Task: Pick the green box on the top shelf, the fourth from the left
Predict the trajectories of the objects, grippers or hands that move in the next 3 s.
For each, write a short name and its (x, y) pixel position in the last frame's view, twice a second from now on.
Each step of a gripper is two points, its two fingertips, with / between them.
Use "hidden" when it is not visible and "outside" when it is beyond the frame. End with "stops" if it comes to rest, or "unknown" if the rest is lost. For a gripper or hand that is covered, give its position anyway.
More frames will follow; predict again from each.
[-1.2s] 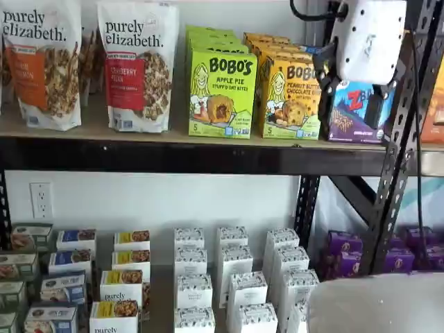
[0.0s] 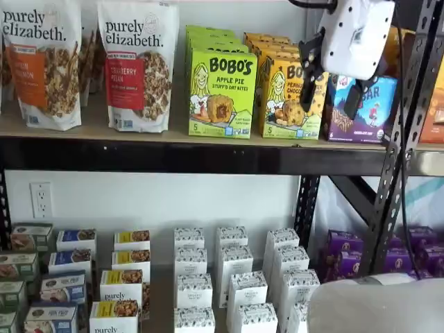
white gripper with black fingers: (305, 112)/(350, 119) (296, 108)/(341, 114) (287, 105)/(332, 110) (278, 101)/(323, 105) (268, 92)/(311, 97) (257, 83)/(299, 89) (248, 76)/(290, 83)

